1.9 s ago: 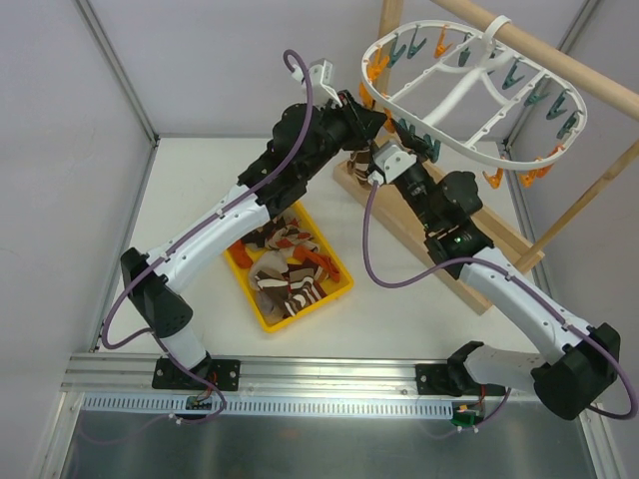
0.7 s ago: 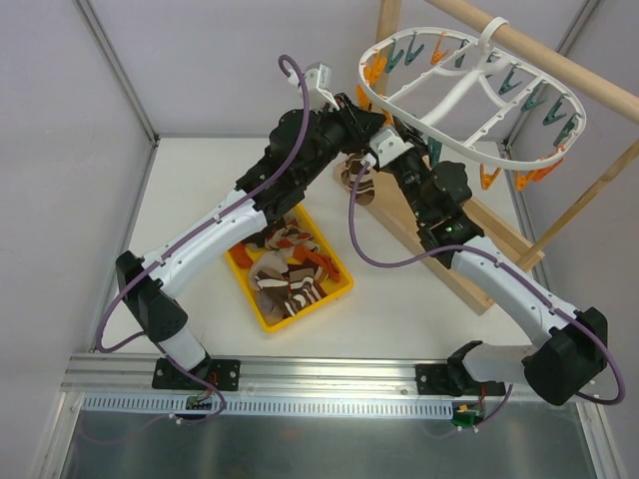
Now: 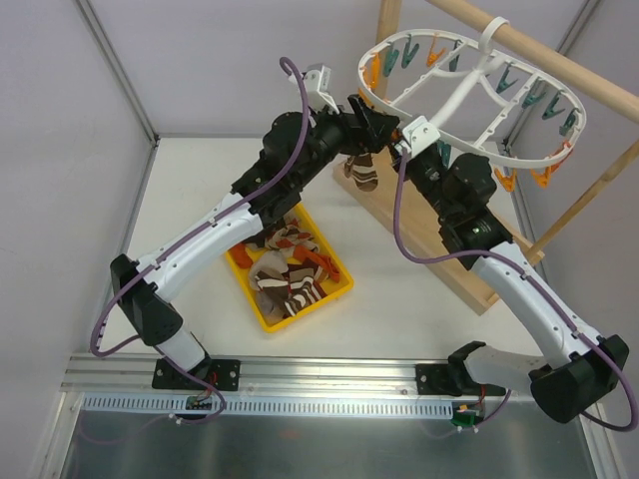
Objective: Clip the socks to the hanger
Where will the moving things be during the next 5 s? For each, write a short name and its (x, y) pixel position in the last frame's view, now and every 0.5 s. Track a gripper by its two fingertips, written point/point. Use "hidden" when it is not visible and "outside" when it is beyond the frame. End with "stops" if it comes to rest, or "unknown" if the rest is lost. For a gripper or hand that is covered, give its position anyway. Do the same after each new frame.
white round clip hanger: (471, 98) (463, 97) (459, 95) (456, 94) (460, 93) (467, 92) (468, 92) (467, 92) (473, 96) (479, 101) (478, 104)
brown and white striped sock: (361, 164) (349, 182) (353, 177) (353, 174) (351, 174) (356, 179) (356, 179) (354, 178) (355, 175) (358, 171) (359, 163)
robot's left gripper: (370, 116)/(398, 118) (374, 118)/(393, 121) (370, 119)/(384, 127) (383, 120)/(391, 129) (389, 123)/(393, 127) (383, 120)/(387, 122) (380, 119)/(385, 119) (377, 113)/(382, 114) (375, 114)/(379, 116) (372, 112)/(376, 114) (367, 110)/(371, 111)
robot's right gripper: (384, 134)/(389, 130) (376, 142)/(382, 138) (374, 144)/(379, 140) (374, 147)/(379, 143) (373, 148)/(377, 144) (366, 157)/(385, 141) (369, 158)/(389, 140) (367, 186)/(389, 169) (323, 257)/(339, 239) (275, 297)/(288, 271) (272, 291)/(279, 278)

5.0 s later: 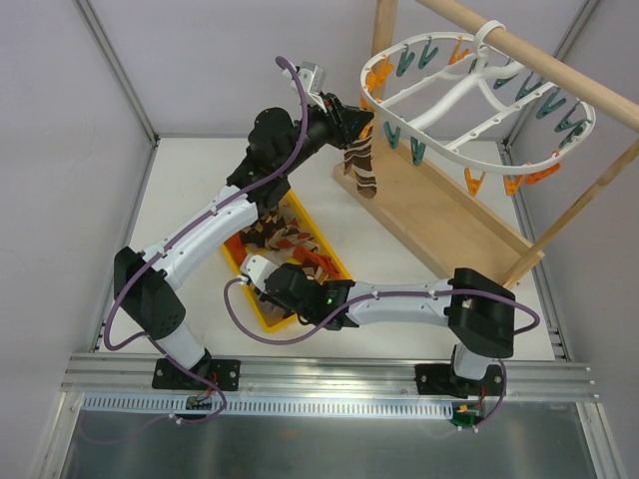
brown and white striped sock: (290, 290) (303, 288) (316, 280) (300, 285) (282, 290) (272, 293) (272, 293) (278, 292) (300, 281) (345, 240) (359, 203)
robot's right gripper: (274, 288)/(278, 280) (316, 278)/(316, 278) (326, 285)/(326, 285) (279, 270)/(279, 270) (291, 287)/(310, 268) (307, 288)/(326, 281) (308, 288)/(322, 284) (318, 274)/(318, 274) (337, 241)/(337, 241) (355, 202)/(355, 202) (368, 158)/(368, 158)

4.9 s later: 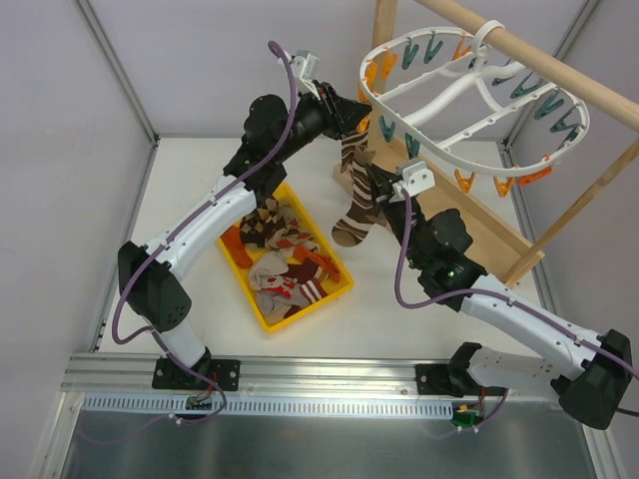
brown and white striped sock: (359, 204) (356, 204) (329, 233) (317, 268) stops
robot's left gripper: (366, 103)/(370, 104) (361, 98)/(365, 98) (359, 97)/(363, 98) (356, 95)/(360, 96) (356, 97)/(360, 96) (354, 95)/(358, 95) (355, 96)/(359, 95) (343, 109)/(363, 108) (345, 95)/(357, 98) (363, 101)/(368, 104) (380, 99)/(382, 102)
robot's right gripper: (368, 165)/(368, 165) (370, 156)/(370, 156) (318, 196)/(318, 196) (320, 184)/(350, 168) (352, 141)/(380, 133) (344, 131)/(367, 125) (356, 119)/(360, 119) (366, 119)/(369, 119) (369, 123)/(371, 123) (375, 125)/(377, 125) (376, 134)/(379, 133)

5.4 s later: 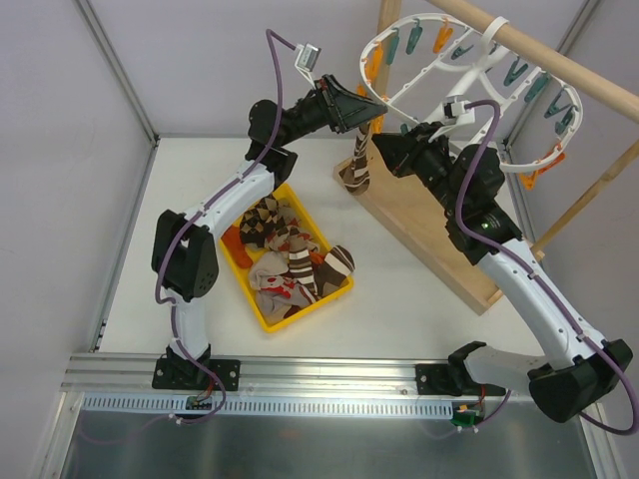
robot's left gripper: (385, 105)/(385, 108) (386, 108)/(386, 109) (387, 111)/(386, 114) (386, 113)/(386, 114) (381, 113)/(383, 114) (377, 107)/(381, 109) (373, 109)/(375, 110) stops
robot's right gripper: (376, 135)/(378, 135) (374, 136)/(376, 136) (373, 136)/(375, 136) (370, 138)/(372, 138) (371, 148)/(392, 143) (353, 192)/(376, 178) (314, 260)/(331, 241) (298, 257)/(316, 242) (299, 252)/(309, 244) (307, 246)/(307, 246) (335, 235)/(335, 235)

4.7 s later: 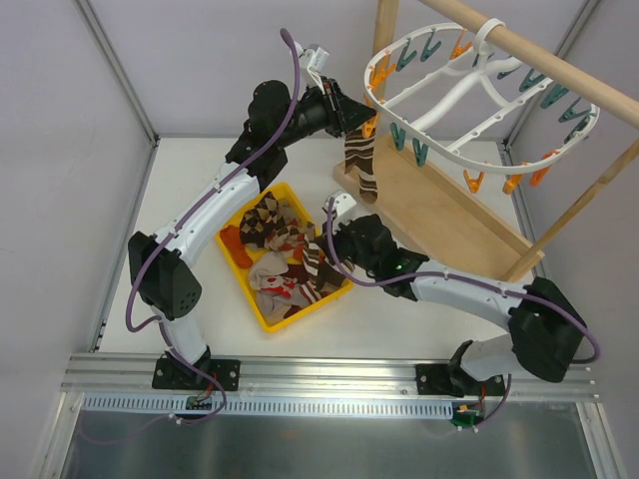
brown and white striped sock: (326, 260) (327, 262) (325, 264) (325, 266) (329, 266) (324, 268) (317, 269) (310, 268) (307, 267) (313, 262) (330, 249)
robot's right gripper: (316, 240)/(316, 240) (343, 225)/(343, 225) (301, 260)/(301, 260) (295, 282)/(305, 268) (292, 286)/(301, 267) (297, 277)/(299, 270) (301, 270)/(301, 270) (298, 275)/(303, 268) (297, 274)/(301, 267) (296, 270)/(296, 270) (313, 242)/(313, 242)

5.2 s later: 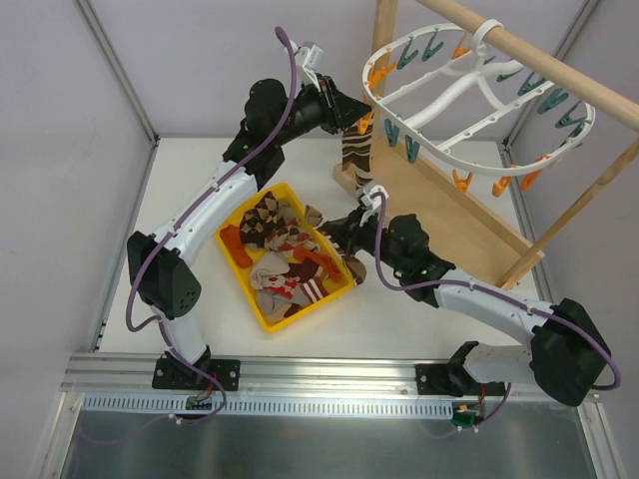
white round clip hanger: (479, 99) (470, 97) (462, 94) (461, 94) (462, 100) stops
brown and white striped sock: (357, 162) (352, 158) (349, 156) (350, 157) (345, 157) (350, 155) (347, 157) (350, 158) (346, 160) (357, 160) (352, 163)
brown and white striped sock: (336, 243) (351, 221) (360, 205) (351, 208) (325, 232) (305, 226) (305, 251) (305, 272) stops
robot's left gripper: (367, 104)/(369, 105) (365, 99)/(367, 100) (363, 95)/(365, 96) (362, 98)/(364, 99) (357, 92)/(360, 93) (356, 92)/(358, 93) (355, 92)/(358, 93) (355, 94)/(358, 95) (357, 95)/(360, 96) (362, 101)/(365, 102) (362, 98)/(365, 99)
robot's right gripper: (324, 225)/(324, 225) (346, 201)/(346, 201) (357, 173)/(357, 173) (357, 169)/(358, 169) (308, 216)/(309, 216) (291, 204)/(291, 204) (288, 220)/(289, 220) (308, 219)/(332, 202) (338, 154)/(362, 146) (356, 136)/(375, 131) (352, 134)/(369, 127)

